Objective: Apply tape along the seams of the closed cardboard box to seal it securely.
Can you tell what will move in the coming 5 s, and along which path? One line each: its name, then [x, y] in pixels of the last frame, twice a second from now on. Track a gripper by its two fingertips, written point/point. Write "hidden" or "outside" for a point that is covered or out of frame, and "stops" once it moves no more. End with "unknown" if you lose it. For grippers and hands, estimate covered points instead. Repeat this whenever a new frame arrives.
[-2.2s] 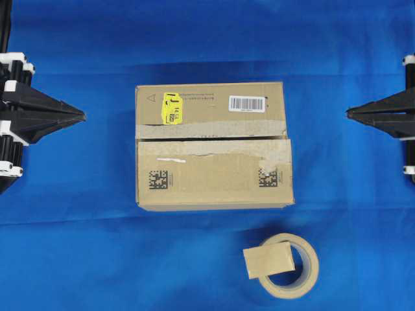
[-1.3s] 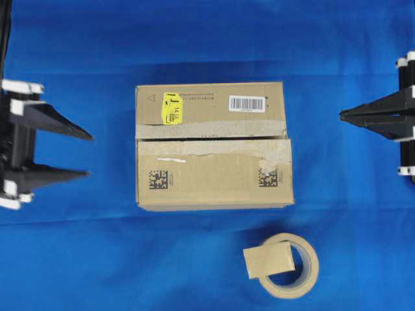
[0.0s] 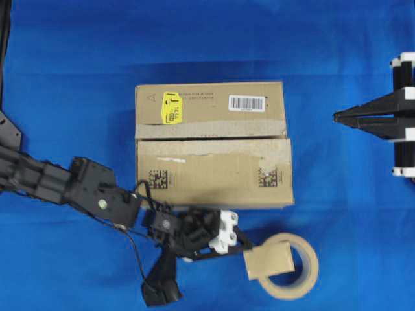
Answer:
tan strip of tape: [269, 260] [271, 260] [267, 257] [257, 221] [245, 175] [236, 141] [227, 132] [217, 133] [216, 134] stops
robot's left gripper: [254, 251]/[236, 255] [256, 258]/[248, 259] [250, 259]/[248, 260] [254, 247]/[253, 248] [240, 209]/[239, 209] [225, 126]/[224, 128] [213, 125]/[212, 126] [196, 130]/[195, 132] stops
robot's right gripper: [342, 126]/[341, 111] [342, 127]/[340, 112] [341, 128]/[340, 112] [341, 128]/[340, 113] [341, 128]/[340, 113] [341, 128]/[339, 113] [341, 128]/[339, 113] [337, 125]/[336, 111] [320, 126]/[319, 111] [271, 137]/[271, 98] [223, 140]/[225, 104]

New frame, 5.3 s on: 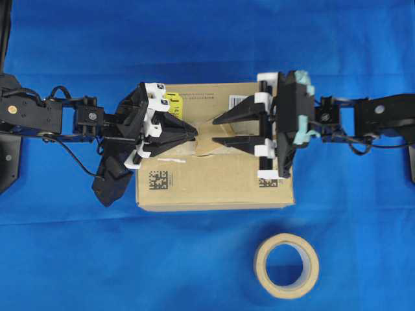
tan strip of tape: [213, 135] [212, 136] [210, 137] [207, 137] [203, 137] [202, 137] stops
robot's left gripper: [196, 134]/[194, 135] [195, 134]/[194, 136] [192, 136]/[191, 138] [197, 127]/[183, 143] [194, 128]/[178, 143] [189, 128]/[171, 142] [186, 129]/[168, 142] [178, 126]/[162, 141] [185, 112]/[179, 134] [196, 129]/[196, 132] [198, 138]/[198, 140]
robot's right gripper: [216, 146]/[219, 113] [214, 148]/[217, 116] [215, 148]/[219, 117] [216, 148]/[220, 117] [216, 148]/[221, 118] [216, 149]/[221, 118] [218, 150]/[222, 120] [218, 150]/[223, 120] [219, 129]/[223, 100] [205, 121]/[207, 110] [202, 132]/[204, 121]

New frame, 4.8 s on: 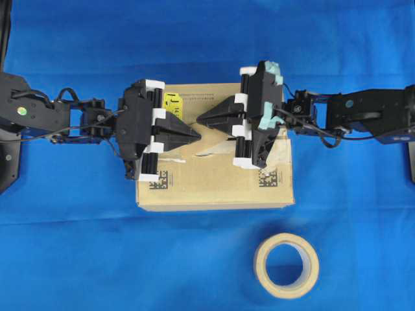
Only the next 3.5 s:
robot's left gripper: [199, 136]/[198, 139] [191, 139]/[191, 142] [171, 140]/[171, 142] [193, 130]/[193, 133] [200, 159]/[199, 161] [182, 162]/[182, 164] [178, 161]/[178, 163] [167, 151]/[167, 154]
robot's right gripper: [201, 126]/[203, 115] [211, 137]/[212, 127] [230, 139]/[232, 129] [219, 131]/[220, 120] [200, 141]/[202, 130] [215, 151]/[216, 140] [226, 152]/[228, 142] [259, 144]/[259, 131]

